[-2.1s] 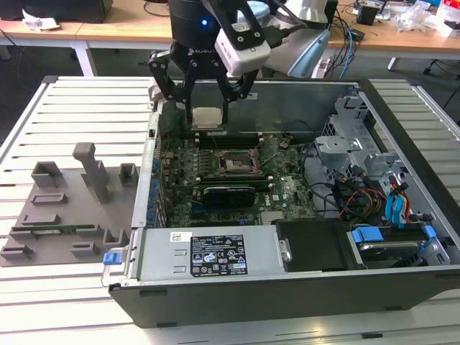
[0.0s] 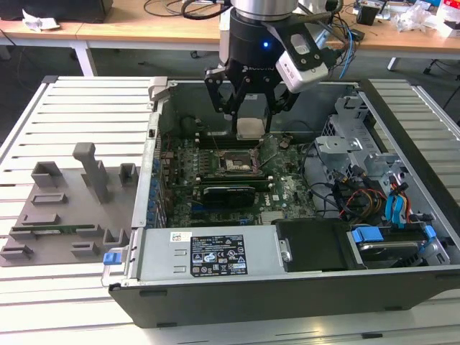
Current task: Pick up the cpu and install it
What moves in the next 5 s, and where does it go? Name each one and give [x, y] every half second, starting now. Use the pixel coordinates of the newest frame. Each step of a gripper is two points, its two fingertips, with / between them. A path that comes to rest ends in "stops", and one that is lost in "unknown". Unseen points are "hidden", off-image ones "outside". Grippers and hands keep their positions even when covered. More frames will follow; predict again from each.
gripper: [261, 144]/[235, 146] [266, 148]/[241, 149] [269, 151]/[243, 152] [267, 151]/[242, 152] [266, 150]/[241, 151] [265, 151]/[241, 152] [263, 148]/[240, 149] [262, 143]/[239, 144] stops

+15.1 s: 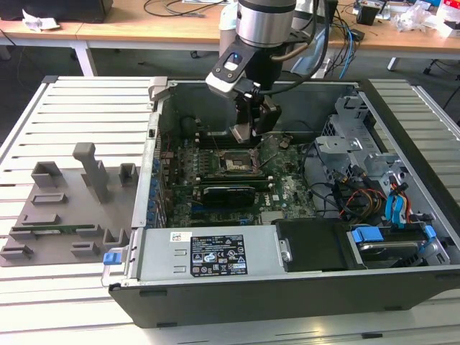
gripper: [251, 153]/[242, 137] [251, 153]/[242, 137] [250, 153]/[243, 137] [249, 153]/[243, 136] [248, 153]/[244, 136] [248, 153]/[244, 136] [248, 155]/[244, 138] [248, 156]/[244, 139] [248, 157]/[243, 140] [248, 159]/[243, 143] [247, 162]/[243, 145]

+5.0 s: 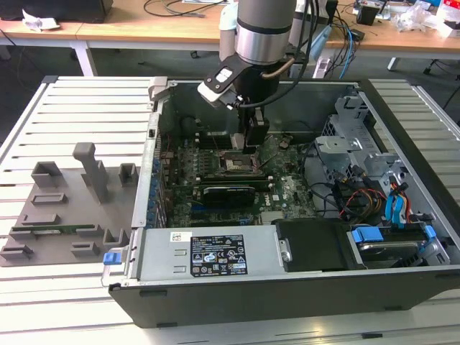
square silver CPU: [241, 141] [241, 143] [241, 145] [241, 147] [240, 149] [240, 151] [240, 152] [240, 154] [240, 156] [239, 157] [237, 158]
gripper: [247, 162]/[243, 145] [246, 164]/[243, 147] [246, 164]/[242, 148] [245, 167]/[242, 150] [245, 168]/[242, 152] [245, 170]/[242, 154] [245, 171]/[242, 155] [244, 173]/[241, 158] [243, 173]/[241, 158] stops

